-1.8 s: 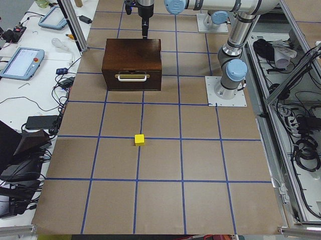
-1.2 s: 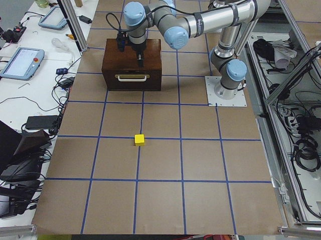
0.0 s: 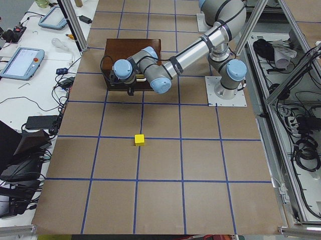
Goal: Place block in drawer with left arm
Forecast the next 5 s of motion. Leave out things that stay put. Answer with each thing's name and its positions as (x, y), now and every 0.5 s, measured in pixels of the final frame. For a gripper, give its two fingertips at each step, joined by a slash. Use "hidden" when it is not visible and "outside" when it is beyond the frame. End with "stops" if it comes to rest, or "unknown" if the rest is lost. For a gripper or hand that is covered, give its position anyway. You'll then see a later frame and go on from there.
wooden drawer with white handle: (132, 71) (132, 71) (132, 71) (132, 71) (132, 71) (132, 72) (132, 74) (132, 76) (132, 79) (132, 81) (132, 83)
robot's left gripper: (133, 91)/(133, 78) (133, 92)/(134, 78) (134, 93)/(134, 79) (134, 94)/(134, 80) (133, 94)/(134, 81) (133, 97)/(134, 84) (133, 99)/(134, 85) (134, 103)/(134, 89) (134, 106)/(134, 92) (135, 109)/(134, 94) (135, 111)/(135, 96)

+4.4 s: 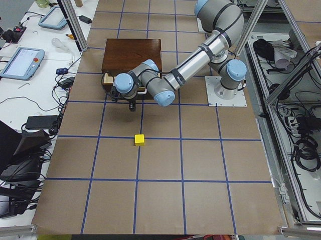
robot's left gripper: (135, 108)/(134, 94) (135, 110)/(135, 96) (136, 112)/(135, 97) (135, 112)/(135, 97) (133, 111)/(133, 96) (131, 116)/(132, 101) (129, 128)/(137, 114) (123, 136)/(137, 128) (127, 135)/(142, 132) (133, 139)/(148, 136) (134, 141)/(149, 138)

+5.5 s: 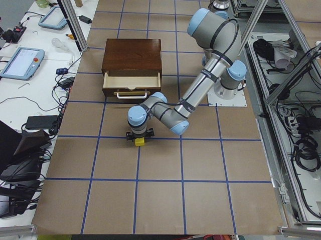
yellow block: (139, 140) (139, 140) (139, 140) (139, 140) (139, 140) (139, 140) (137, 126) (134, 107) (132, 88) (130, 74) (130, 77)
robot's left gripper: (134, 140)/(149, 138) (133, 141)/(148, 138) (133, 141)/(148, 139) (134, 142)/(146, 141) (135, 142)/(144, 141) (135, 141)/(143, 141) (133, 129)/(142, 129) (128, 101)/(138, 100) (127, 79)/(136, 78) (128, 76)/(137, 76) (127, 79)/(136, 80)

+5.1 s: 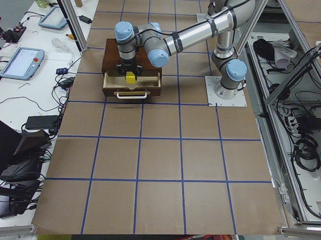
robot's left gripper: (128, 79)/(136, 80) (128, 81)/(137, 81) (128, 83)/(136, 83) (127, 83)/(139, 84) (125, 82)/(139, 82) (127, 71)/(140, 69) (133, 54)/(145, 49) (134, 48)/(144, 41) (136, 43)/(142, 33) (141, 41)/(143, 31) (144, 39)/(144, 29)

